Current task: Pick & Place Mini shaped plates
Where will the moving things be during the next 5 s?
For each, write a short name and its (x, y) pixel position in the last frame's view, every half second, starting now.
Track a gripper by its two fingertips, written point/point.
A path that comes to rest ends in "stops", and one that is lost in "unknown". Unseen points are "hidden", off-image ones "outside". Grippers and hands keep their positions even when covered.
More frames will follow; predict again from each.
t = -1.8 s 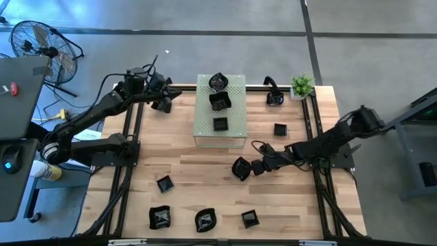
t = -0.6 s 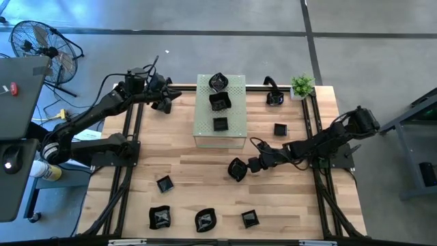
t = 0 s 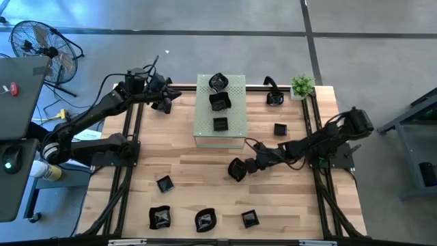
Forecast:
black leaf-shaped mini plate: (237, 169) (237, 171) (241, 162) (243, 142) (233, 87) (226, 83) (218, 79) stops
robot's left gripper: (181, 92)/(181, 92) (181, 92)/(181, 92) (181, 92)/(181, 92) (181, 92)/(181, 92) (181, 92)/(181, 92) (181, 92)/(181, 92) (181, 92)/(181, 92) (181, 92)/(181, 92) (181, 92)/(181, 92) (181, 95)/(181, 95) (184, 117)/(184, 117)
robot's right gripper: (243, 169)/(246, 168) (242, 169)/(243, 169) (243, 169)/(243, 169) (248, 141)/(248, 141) (239, 90)/(240, 90) (227, 77)/(227, 77) (227, 80)/(227, 80) (226, 80)/(228, 81) (227, 82)/(230, 82) (227, 80)/(228, 80) (238, 93)/(238, 93)

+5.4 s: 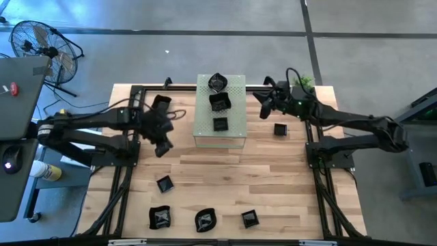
black square mini plate: (165, 184) (165, 184) (164, 184) (165, 184) (171, 190) (194, 155) (217, 122) stops
robot's left gripper: (173, 146)/(173, 146) (162, 164)/(164, 167) (162, 174)/(163, 178) (165, 180)/(165, 182) (167, 186)/(167, 187) (192, 151)/(192, 151) (215, 118)/(215, 118) (216, 120)/(216, 120) (213, 121)/(214, 120) (212, 118)/(213, 118) (196, 138)/(196, 138)
robot's right gripper: (253, 93)/(253, 93) (253, 93)/(253, 93) (253, 93)/(253, 93) (253, 94)/(253, 94) (252, 97)/(252, 97) (251, 97)/(251, 97) (251, 98)/(251, 98) (251, 100)/(251, 100) (251, 100)/(251, 100) (250, 103)/(250, 103) (254, 110)/(254, 110)

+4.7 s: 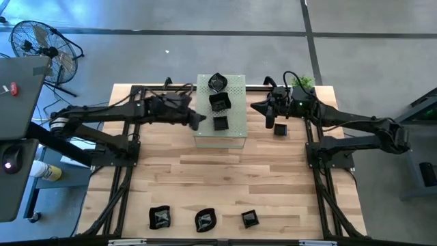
black wavy-edged mini plate: (160, 217) (160, 217) (160, 217) (160, 217) (160, 217) (160, 217) (160, 217) (160, 218) (162, 219) (163, 216) (181, 176)
robot's left gripper: (207, 116)/(207, 116) (187, 155)/(187, 156) (168, 188)/(168, 188) (164, 208)/(164, 209) (164, 204)/(165, 211) (163, 205)/(163, 213) (165, 203)/(166, 210) (165, 203)/(166, 210) (168, 208)/(169, 209) (166, 209)/(166, 209) (183, 167)/(183, 167)
robot's right gripper: (250, 105)/(250, 105) (255, 114)/(255, 113) stops

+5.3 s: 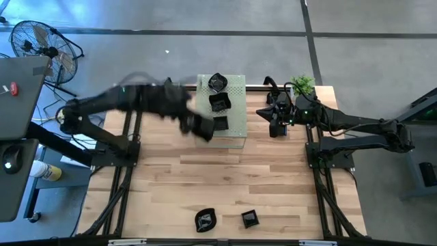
black wavy-edged mini plate: (203, 128) (208, 92) (212, 93) (212, 92) (213, 93) (214, 94) (215, 95) (216, 98) (217, 101) stops
robot's left gripper: (198, 113)/(198, 113) (204, 75)/(204, 75) (210, 79)/(210, 79) (209, 80)/(209, 80) (210, 80)/(210, 80) (213, 82)/(213, 82) (217, 85)/(217, 85) (217, 84)/(217, 84) (217, 87)/(218, 88) (215, 80)/(216, 84) (206, 75)/(206, 75)
robot's right gripper: (256, 112)/(256, 112) (257, 106)/(257, 106) (253, 95)/(253, 94) (228, 85)/(233, 84) (222, 87)/(227, 86) (225, 91)/(226, 91) (226, 93)/(227, 93) (227, 90)/(232, 89) (228, 88)/(233, 87) (229, 88)/(233, 87) (237, 97)/(238, 97)

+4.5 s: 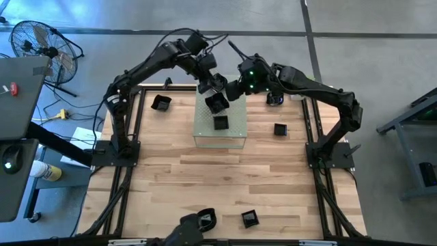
black square mini plate: (280, 129) (280, 129) (280, 129) (280, 129) (279, 128) (275, 120) (271, 112) (250, 113) (221, 122) stops
robot's left gripper: (215, 80)/(216, 84) (206, 75)/(206, 75) (215, 72)/(215, 72) (202, 88)/(202, 88) (190, 95)/(190, 95) (190, 98)/(190, 98) (187, 101)/(187, 101) (182, 97)/(182, 97) stops
robot's right gripper: (229, 88)/(233, 87) (237, 97)/(238, 97) (269, 115)/(270, 115) (281, 131)/(284, 131) (281, 131)/(285, 132) (282, 131)/(282, 131) (281, 116)/(281, 116) (256, 115)/(257, 115) (228, 120)/(228, 120) (225, 122)/(228, 123) (246, 105)/(247, 105)

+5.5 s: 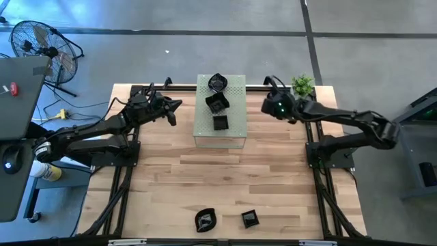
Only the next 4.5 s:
black leaf-shaped mini plate: (274, 98) (275, 99) (275, 99) (275, 98) (267, 83) (246, 69) (221, 72) (218, 77) stops
robot's right gripper: (268, 111)/(268, 111) (280, 101)/(283, 104) (278, 104)/(280, 106) (278, 104)/(278, 104) (272, 92)/(272, 92) (256, 64)/(256, 65) (227, 74)/(227, 74) (225, 77)/(226, 77) (224, 79)/(224, 79) (223, 80)/(226, 81)

